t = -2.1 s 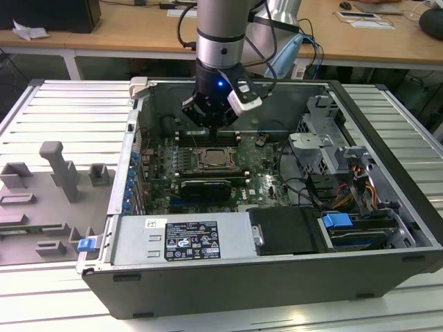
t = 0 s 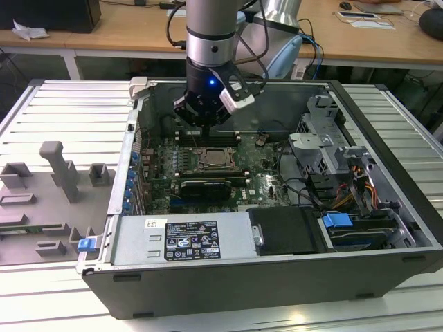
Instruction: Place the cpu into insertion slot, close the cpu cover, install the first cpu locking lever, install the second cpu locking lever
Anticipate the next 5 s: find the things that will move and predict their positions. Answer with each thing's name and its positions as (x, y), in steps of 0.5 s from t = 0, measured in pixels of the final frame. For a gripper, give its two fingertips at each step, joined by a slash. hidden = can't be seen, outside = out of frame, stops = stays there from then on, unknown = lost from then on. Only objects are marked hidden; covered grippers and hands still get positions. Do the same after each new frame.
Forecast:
gripper: (204, 140)/(204, 140) (203, 140)/(202, 140) (201, 140)/(201, 140) (200, 140)/(200, 140) (199, 140)/(199, 140) (198, 140)/(197, 140) (196, 140)/(195, 140) (194, 140)/(193, 140) (194, 140)/(193, 140) (189, 140)/(188, 140) (185, 138)/(184, 138)

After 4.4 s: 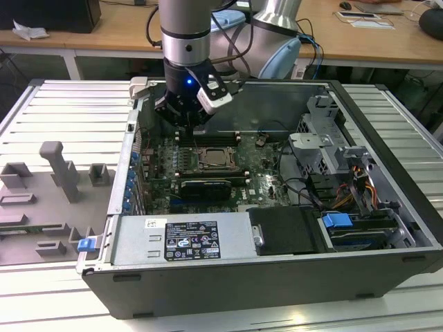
first metal cpu locking lever: (194, 137) (194, 137) (194, 137) (194, 136) (195, 136) (195, 136) (197, 135) (199, 135) (208, 140) (212, 142) (212, 142)
gripper: (190, 140)/(189, 140) (185, 139)/(185, 139) (185, 135)/(184, 135) (186, 133)/(186, 133) (189, 133)/(188, 133) (190, 133)/(190, 133) (192, 133)/(191, 133) (196, 134)/(195, 134) (206, 134)/(206, 134) (208, 132)/(208, 132) (212, 136)/(212, 136)

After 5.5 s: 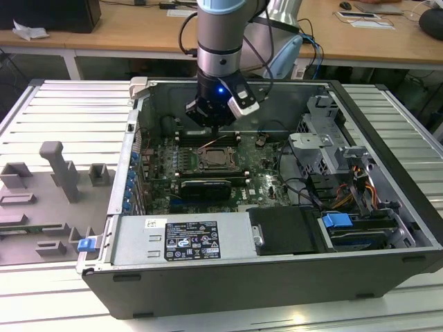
gripper: (214, 138)/(213, 138) (216, 139)/(216, 139) (218, 139)/(218, 140) (220, 141)/(219, 141) (221, 142)/(220, 142) (221, 143)/(221, 143) stops

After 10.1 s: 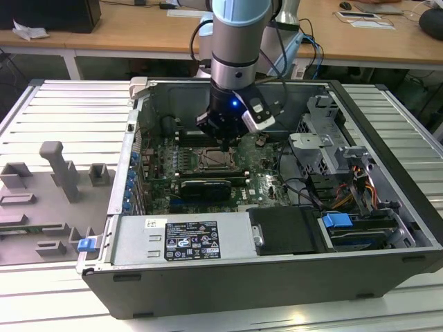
gripper: (225, 150)/(225, 150) (226, 149)/(225, 149) (227, 156)/(226, 156) (226, 158)/(226, 159) (224, 161)/(224, 161) (218, 163)/(217, 163) (210, 166)/(210, 166) (205, 167)/(205, 167) (202, 170)/(201, 170) stops

